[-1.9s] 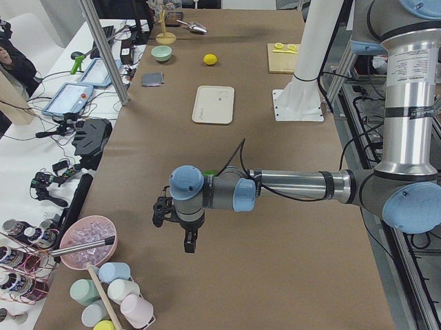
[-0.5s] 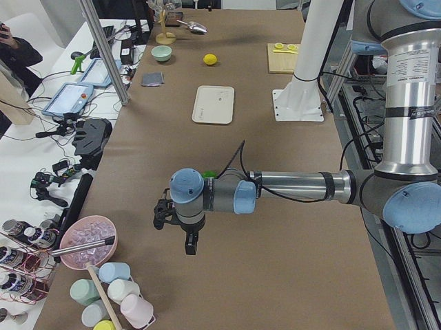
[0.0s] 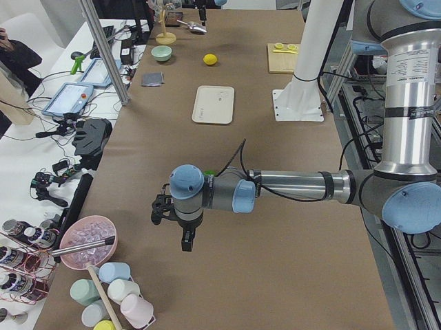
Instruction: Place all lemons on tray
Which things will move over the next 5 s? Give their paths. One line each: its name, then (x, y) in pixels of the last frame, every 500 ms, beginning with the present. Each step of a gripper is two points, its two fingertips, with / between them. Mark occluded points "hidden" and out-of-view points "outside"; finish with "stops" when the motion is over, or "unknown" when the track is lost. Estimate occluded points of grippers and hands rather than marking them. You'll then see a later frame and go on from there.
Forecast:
yellow lemon: (210, 59) (210, 59) (210, 59) (210, 59) (210, 59) (210, 59) (211, 59) (210, 62) (209, 68) (208, 75) (208, 80)
green lemon: (209, 177) hidden (209, 177) (209, 177) (209, 177) (209, 177) (209, 177) (210, 173) (210, 165) (211, 156) (211, 145)
robot's left gripper: (189, 246)/(194, 221) (188, 243)/(193, 218) (181, 214)/(185, 191) (184, 179)/(186, 161) (197, 181)/(200, 164) (198, 186)/(201, 169) (200, 183)/(203, 167) (208, 185)/(210, 168) (211, 184)/(212, 172) (214, 174)/(215, 165) (210, 151)/(211, 143)
robot's right gripper: (204, 26)/(205, 21) (200, 40)/(201, 35) (200, 52)/(200, 46) (202, 56)/(202, 50) (205, 59)/(205, 53) (208, 62)/(208, 56) (211, 62)/(211, 56) (211, 61)/(210, 57) (206, 63)/(206, 59) (208, 75)/(208, 70) (208, 87)/(208, 83)

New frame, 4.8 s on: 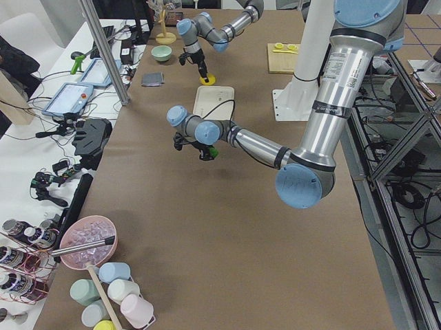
yellow lemon: (207, 79) (210, 82) (212, 85) (214, 88) stops
green lemon: (211, 152) (212, 138) (212, 123) (213, 112) (211, 111) stops
robot's left gripper: (213, 161)/(213, 152) (209, 144)/(210, 135) (213, 129)/(214, 121) (214, 117)/(216, 110) (211, 112)/(212, 105) (210, 110)/(213, 99) (198, 122)/(199, 107) (168, 155)/(170, 139) (165, 208)/(173, 189) (186, 242)/(193, 219) (194, 248)/(198, 224)
robot's right gripper: (208, 82)/(208, 78) (210, 91)/(210, 86) (212, 91)/(212, 87) (215, 91)/(215, 86) (215, 90)/(214, 84) (209, 81)/(210, 76) (202, 65)/(204, 60) (203, 48)/(204, 45) (212, 38)/(212, 34) (210, 22)/(210, 17) (210, 11)/(211, 5)

